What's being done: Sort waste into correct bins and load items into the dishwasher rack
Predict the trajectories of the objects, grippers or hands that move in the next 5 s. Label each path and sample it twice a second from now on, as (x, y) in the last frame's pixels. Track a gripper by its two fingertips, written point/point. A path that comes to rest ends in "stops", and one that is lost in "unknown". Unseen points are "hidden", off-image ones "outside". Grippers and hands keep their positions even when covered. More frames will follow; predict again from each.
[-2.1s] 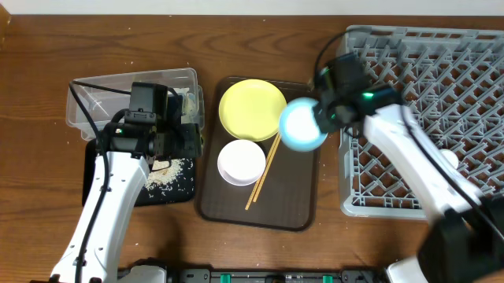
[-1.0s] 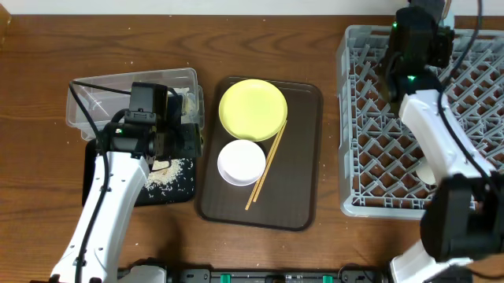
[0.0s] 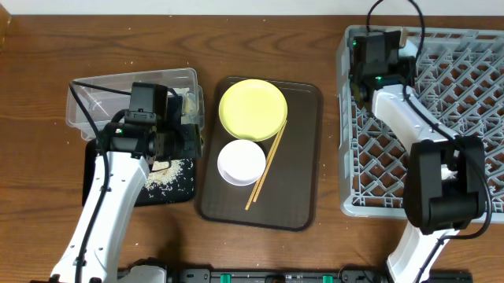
light blue bowl: (396, 54) hidden hidden (382, 69) stops
pale pink bowl: (241, 162) (241, 162) (241, 162) (241, 162) (242, 162) (244, 163) (265, 127) hidden (463, 75) (460, 87) (458, 87)
robot's left gripper: (183, 144)/(203, 142) (183, 144)/(203, 142) (171, 149)/(195, 145) (157, 153)/(184, 144) stops
robot's right gripper: (413, 68)/(413, 68) (377, 70)/(402, 68) (320, 79)/(345, 73) (260, 142)/(275, 135) (261, 154)/(268, 152) (262, 156)/(262, 156) (311, 96)/(311, 96) (455, 59)/(455, 59) (474, 88)/(474, 88) (464, 92)/(464, 92) (468, 92)/(468, 92)

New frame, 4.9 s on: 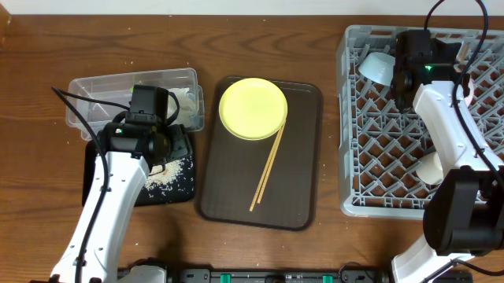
pale pink bowl: (458, 87) (455, 86) (456, 87) (453, 91) (439, 95) (421, 106) hidden (420, 112) stops
robot's right gripper: (468, 92)/(468, 92) (463, 92)/(463, 92) (466, 92)/(466, 92) (466, 94)/(466, 94) (445, 91)/(445, 91) (407, 112)/(419, 112) (383, 90)/(418, 98) (303, 111)/(329, 111) (269, 157)/(290, 155) (268, 166)/(290, 165) (271, 168)/(293, 167)

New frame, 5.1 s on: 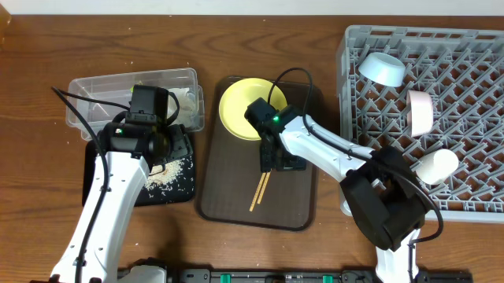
wooden chopstick: (272, 162) (282, 165) (293, 161) (320, 144) (351, 138) (352, 147) (353, 157) (354, 163) stops
robot's right gripper: (271, 167)/(293, 166) (278, 164)/(293, 164) (289, 169)/(289, 169) (322, 129)/(322, 129) (358, 138)/(358, 138) (354, 138)/(367, 139) (306, 116)/(323, 114) (263, 161)/(279, 159) (274, 170)/(283, 169) (259, 169)/(271, 167) (264, 166)/(276, 164)

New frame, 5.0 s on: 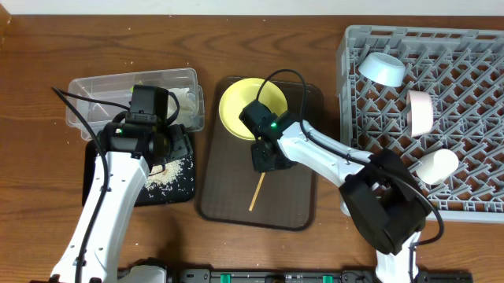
wooden chopstick: (265, 170) (283, 175) (311, 157) (357, 135) (355, 152) stops
yellow plate: (253, 108) (251, 108) (250, 108) (250, 108) (250, 108) (250, 108) (250, 108) (252, 109) (267, 115) (328, 87) (378, 91)
robot's right gripper: (264, 165)/(276, 164) (281, 170)/(281, 170) (307, 150)/(307, 150) (364, 125)/(364, 125) (361, 133)/(370, 133) (335, 94)/(351, 93) (279, 105)/(297, 103) (283, 118)/(290, 118) (299, 117)/(299, 117) (363, 73)/(363, 73) (429, 85)/(429, 85)

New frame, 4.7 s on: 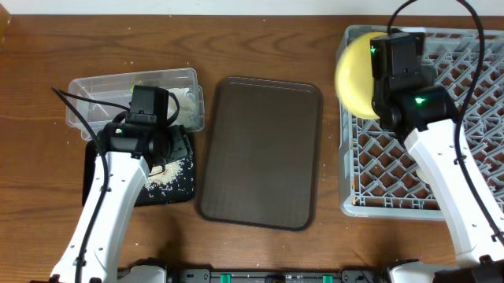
yellow plate: (372, 76) (383, 104) (367, 106) (374, 104) (381, 103) (388, 105) (391, 106) (392, 106) (392, 106) (407, 88) (409, 87)
robot's right gripper: (414, 74)/(414, 74) (422, 95)/(422, 95) (405, 98)/(405, 98) (427, 85)/(427, 85) (418, 92)/(418, 92) (388, 96)/(415, 95) (390, 93)/(410, 94) (432, 96)/(448, 102) (429, 110)/(434, 112) (438, 102)/(438, 102) (447, 95)/(447, 95)

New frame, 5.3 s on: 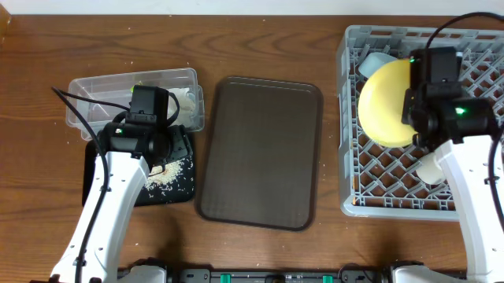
yellow plate: (398, 103) (384, 116) (372, 108) (371, 105) (372, 101) stops
robot's left gripper: (156, 154)/(184, 145) (156, 154)/(184, 145) (156, 154)/(184, 145) (156, 154)/(184, 145) (152, 155)/(188, 144) (149, 176)/(187, 167) (145, 181)/(185, 174) stops
robot's right gripper: (438, 105)/(438, 105) (418, 115)/(418, 115) (371, 101)/(390, 104) (361, 95)/(388, 101) (403, 88)/(445, 103) (395, 112)/(436, 126) (385, 144)/(428, 152) (375, 176)/(416, 185) (375, 177)/(416, 186) (374, 158)/(418, 157) (371, 160)/(413, 160)

